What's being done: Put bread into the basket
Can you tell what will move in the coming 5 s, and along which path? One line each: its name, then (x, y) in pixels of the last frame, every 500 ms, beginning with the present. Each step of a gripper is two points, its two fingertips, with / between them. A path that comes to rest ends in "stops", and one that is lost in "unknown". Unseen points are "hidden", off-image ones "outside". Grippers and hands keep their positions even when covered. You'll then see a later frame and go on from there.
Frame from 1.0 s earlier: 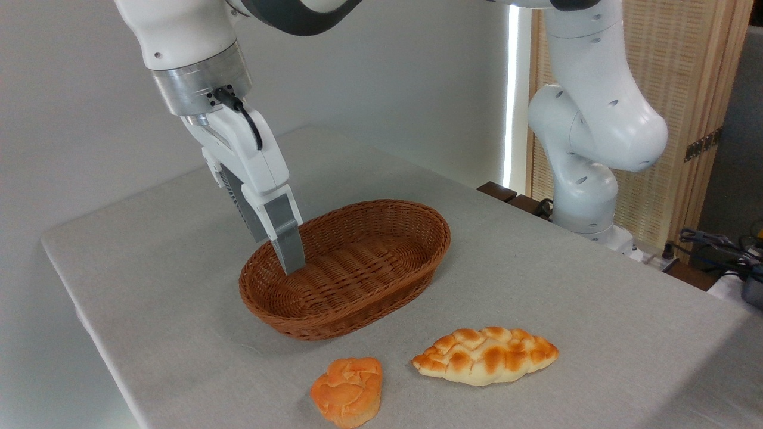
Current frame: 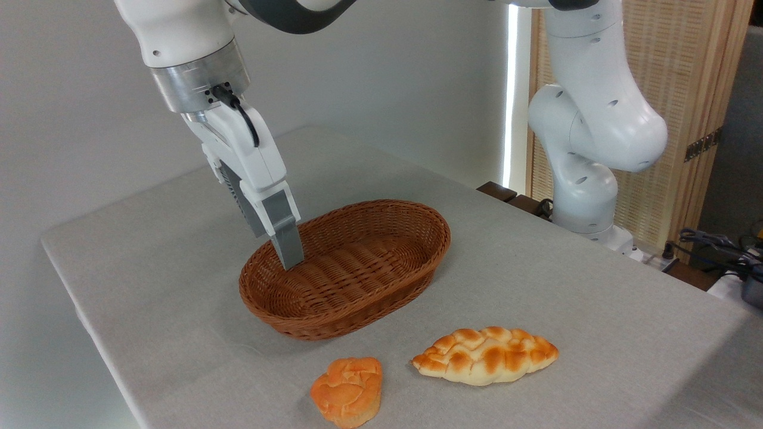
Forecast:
robot gripper: (294, 266)/(261, 235) (297, 265)/(265, 234) (298, 265)/(266, 234) (298, 264)/(266, 234) (299, 264)/(267, 234) (303, 263)/(270, 233) (309, 262)/(275, 232) (343, 268)/(309, 238) (374, 268)/(342, 236) (416, 322)/(378, 288) (377, 385)/(343, 344)

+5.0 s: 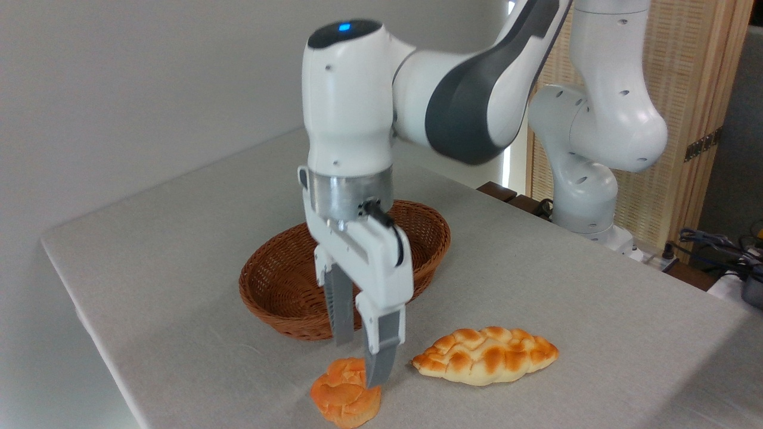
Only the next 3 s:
round orange bread roll: (347, 391) (345, 385) (344, 386) (332, 349) (313, 287) (314, 259) (339, 278)
robot gripper: (377, 385)/(343, 344) (367, 412)/(337, 371) (361, 406)/(337, 374) (347, 366)/(326, 338) (328, 302)/(307, 276) (324, 269)/(299, 241) (340, 279)/(306, 247)

